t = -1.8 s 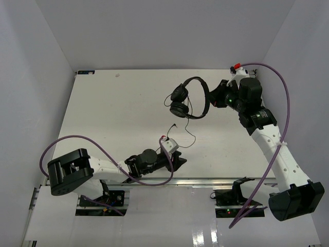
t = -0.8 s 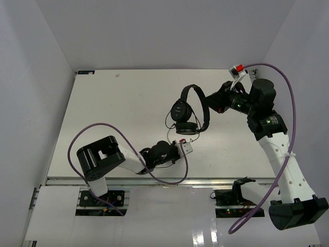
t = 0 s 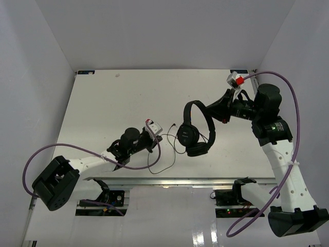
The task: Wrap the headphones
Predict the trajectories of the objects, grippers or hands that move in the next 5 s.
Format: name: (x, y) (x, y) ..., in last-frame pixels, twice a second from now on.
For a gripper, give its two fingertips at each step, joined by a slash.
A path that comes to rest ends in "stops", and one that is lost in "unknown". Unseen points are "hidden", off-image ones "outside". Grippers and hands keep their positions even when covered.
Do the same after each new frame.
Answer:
black wired headphones: (195, 131) (197, 132) (198, 134) (196, 123) (191, 115) (190, 110) (187, 102) (187, 105) (187, 108) (187, 111) (190, 115)
robot's left gripper: (162, 138)/(162, 138) (163, 128)/(163, 128) (171, 133)/(171, 133) (180, 136)/(180, 136) (192, 133)/(192, 133) (196, 130)/(198, 129) (197, 148)/(201, 151) (176, 157)/(183, 166) (184, 153)/(190, 164) (196, 152)/(199, 158) (188, 160)/(188, 160)
robot's right gripper: (202, 109)/(202, 109) (207, 119)/(208, 119) (210, 117)/(211, 117) (211, 111)/(211, 111) (206, 105)/(207, 105) (204, 104)/(205, 104) (206, 96)/(206, 96) (206, 97)/(206, 97) (202, 99)/(202, 99) (201, 101)/(202, 101) (204, 102)/(204, 102)

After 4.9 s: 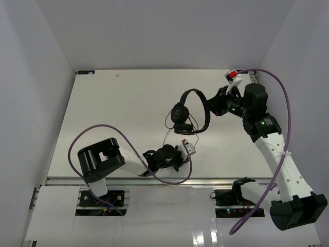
black wired headphones: (189, 113) (193, 127) (197, 137) (197, 135) (192, 126) (187, 119) (186, 111) (186, 105) (186, 106) (186, 108) (185, 109)
robot's left gripper: (189, 160)/(189, 160) (167, 145)/(167, 145) (157, 132)/(157, 132) (169, 131)/(169, 131) (177, 134)/(177, 134) (190, 134)/(190, 134) (198, 147)/(201, 148) (188, 154)/(189, 155) (170, 154)/(178, 163) (187, 152)/(194, 165) (189, 143)/(198, 154)
robot's right gripper: (203, 102)/(204, 102) (202, 109)/(202, 108) (202, 118)/(202, 117) (207, 120)/(207, 119) (202, 114)/(203, 114) (201, 110)/(202, 110) (202, 103)/(203, 103) (204, 98)/(204, 98) (204, 99)/(204, 98) (201, 100)/(202, 100) (201, 100)/(202, 100)

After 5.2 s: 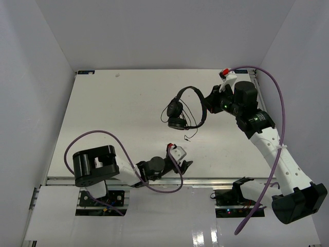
robot's left gripper: (184, 150)/(193, 161) (183, 147)/(193, 159) (200, 150)/(200, 150) (191, 151)/(195, 155) (189, 151)/(193, 155) (191, 139)/(197, 143) (188, 141)/(191, 144) (185, 139)/(193, 145) (183, 146)/(191, 153) (176, 157)/(183, 166) (185, 150)/(192, 158)

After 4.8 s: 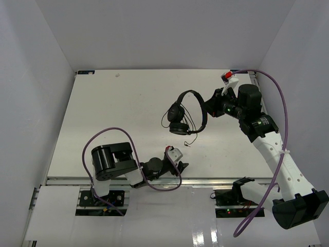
black wired headphones: (186, 114) (186, 115) (186, 116) (186, 119) (188, 131) (191, 143) (191, 144) (188, 142) (182, 134) stops
robot's left gripper: (182, 154)/(189, 163) (188, 146)/(195, 153) (193, 144)/(196, 147) (184, 150)/(184, 150) (170, 141)/(170, 141) (174, 137)/(174, 137) (172, 149)/(172, 149) (169, 146)/(169, 146) (165, 136)/(165, 136) (160, 129)/(162, 130) (156, 126)/(162, 131)
robot's right gripper: (201, 105)/(202, 104) (201, 105)/(201, 105) (201, 106)/(201, 106) (201, 106)/(202, 106) (196, 117)/(196, 116) (195, 123)/(195, 122) (198, 126)/(199, 126) (196, 127)/(197, 126) (190, 121)/(190, 120) (187, 119)/(188, 119) (185, 119)/(193, 110)

